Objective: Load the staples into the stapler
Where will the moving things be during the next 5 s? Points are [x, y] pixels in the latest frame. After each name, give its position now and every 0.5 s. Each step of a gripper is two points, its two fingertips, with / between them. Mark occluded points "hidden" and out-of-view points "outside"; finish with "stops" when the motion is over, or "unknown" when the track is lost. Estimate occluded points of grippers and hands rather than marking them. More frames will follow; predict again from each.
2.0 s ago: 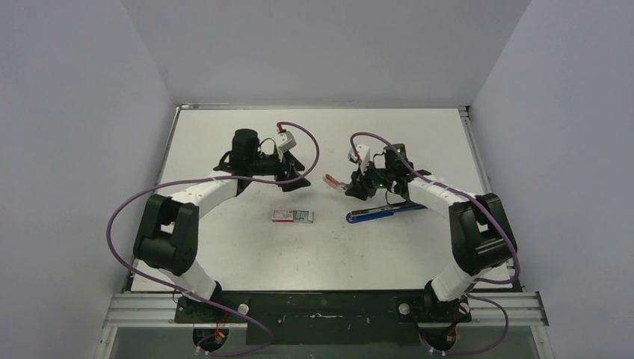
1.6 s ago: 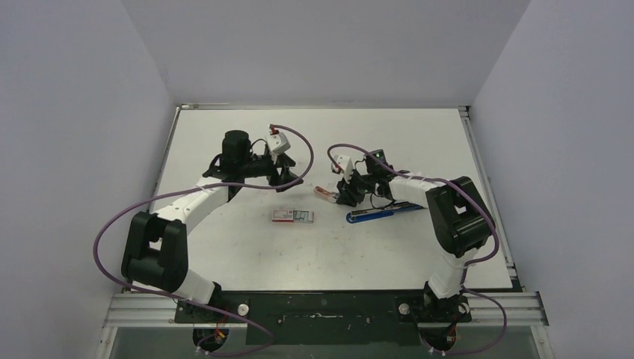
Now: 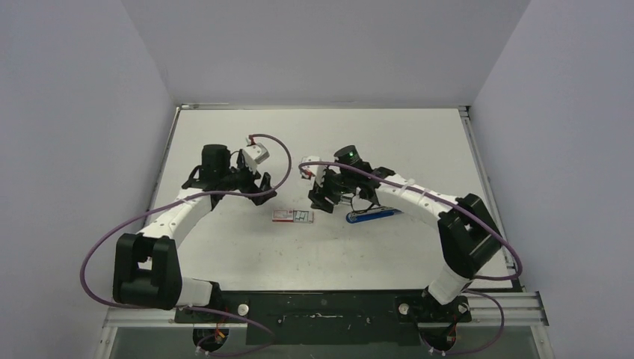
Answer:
robot's left gripper: [261, 176]/[276, 193] [243, 173]/[261, 183] [244, 172]/[261, 182] [244, 172]/[262, 183] [244, 173]/[262, 184] [244, 173]/[262, 184] [244, 173]/[262, 184] [245, 173]/[262, 184] [245, 173]/[262, 185] [251, 174]/[267, 188] [251, 175]/[267, 189]
robot's right gripper: [312, 205]/[316, 187] [298, 215]/[301, 205] [301, 218]/[303, 209] [302, 219]/[304, 210] [301, 217]/[303, 211] [301, 217]/[302, 212] [303, 213]/[305, 207] [303, 210]/[305, 203] [304, 216]/[306, 209] stops

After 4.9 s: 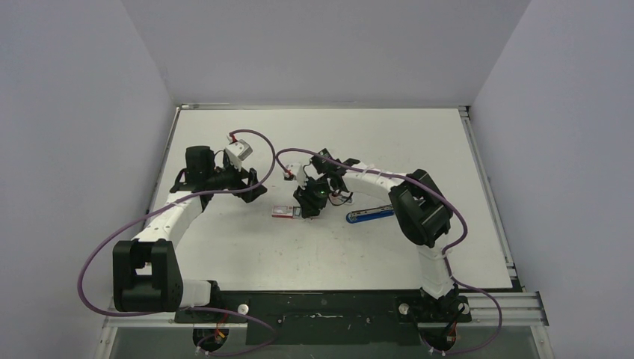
robot's right gripper: [303, 216]/[305, 209] [299, 213]/[302, 205] [297, 210]/[299, 204] [297, 208]/[299, 205] [299, 206]/[303, 200] [296, 207]/[301, 201] [295, 206]/[298, 201] [296, 206]/[299, 202] [299, 203]/[300, 201] [300, 198]/[301, 196] [304, 194]/[305, 192]

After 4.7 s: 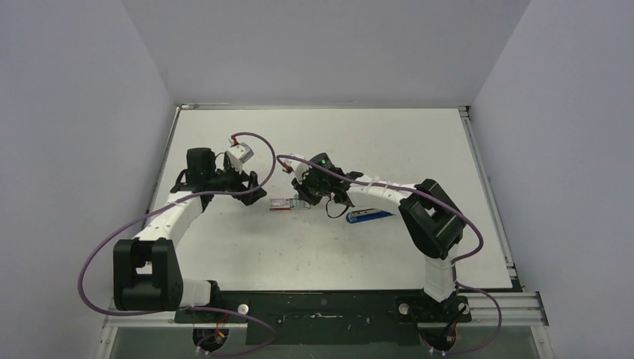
robot's left gripper: [250, 178]/[266, 192] [251, 179]/[267, 193] [252, 178]/[267, 191] [252, 178]/[267, 191] [269, 177]/[280, 196] [307, 175]/[307, 197] [319, 193]/[315, 208] [319, 198]/[316, 205] stops
robot's right gripper: [300, 197]/[301, 195] [312, 196]/[313, 194] [312, 226]/[313, 224] [318, 228]/[318, 226] [323, 208]/[324, 206] [320, 199]/[321, 198] [319, 201]/[320, 200] [320, 200]/[320, 199] [320, 200]/[320, 199] [321, 201]/[322, 200] [332, 192]/[335, 186]

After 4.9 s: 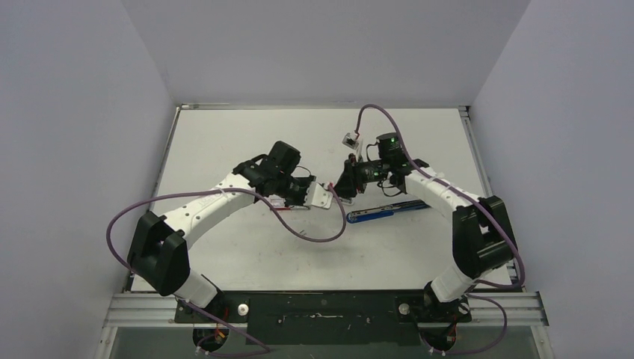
small pink stapler: [340, 196] [340, 196] [340, 196] [340, 196] [340, 196] [340, 196] [340, 196] [339, 196] [338, 196] [328, 208] [328, 226]
robot's left gripper: [315, 200]/[315, 203] [323, 197]/[324, 198] [328, 198]/[328, 199] [328, 198]/[328, 199] [328, 194]/[328, 202] [312, 169]/[317, 188] [329, 170]/[330, 191] [332, 183]/[330, 198] [332, 189]/[331, 194] [321, 201]/[321, 207] [319, 221]/[321, 226]
robot's right gripper: [329, 194]/[332, 190] [330, 192]/[332, 182] [326, 194]/[327, 188] [325, 194]/[325, 191] [326, 193]/[326, 191] [347, 184]/[348, 183] [358, 178]/[359, 178] stops

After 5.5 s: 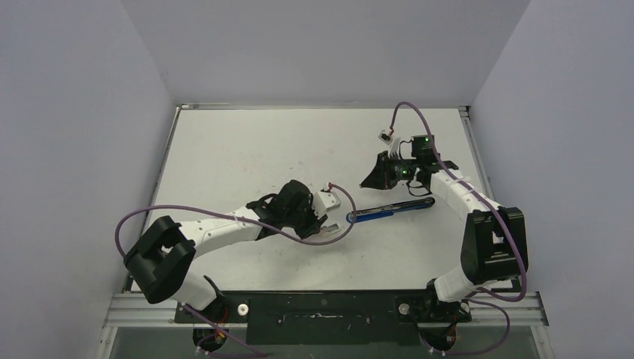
robot's left gripper: [316, 225]/[319, 230] [315, 225]/[318, 234] [310, 214]/[315, 229] [295, 172]/[301, 189] [290, 166]/[298, 180] stops
robot's right gripper: [362, 184]/[363, 183] [360, 186]/[361, 185] [354, 192]/[356, 191] [340, 207]/[341, 206] [334, 219]/[336, 219] [331, 221]/[333, 222] stops

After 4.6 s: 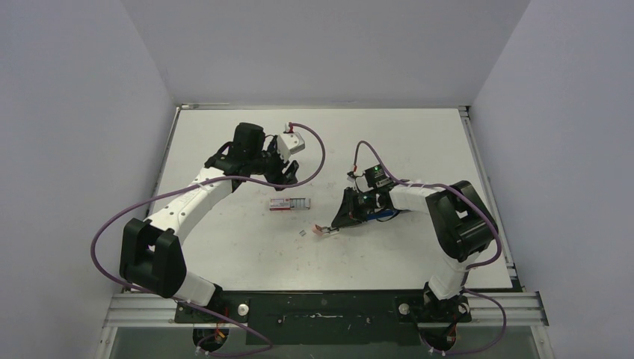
robot's left gripper: [288, 166]/[297, 180] [288, 166]/[297, 181] [288, 166]/[297, 181] [287, 168]/[296, 183] [287, 168]/[296, 183] [285, 167]/[295, 181] [275, 162]/[287, 175] [270, 160]/[282, 173] stops

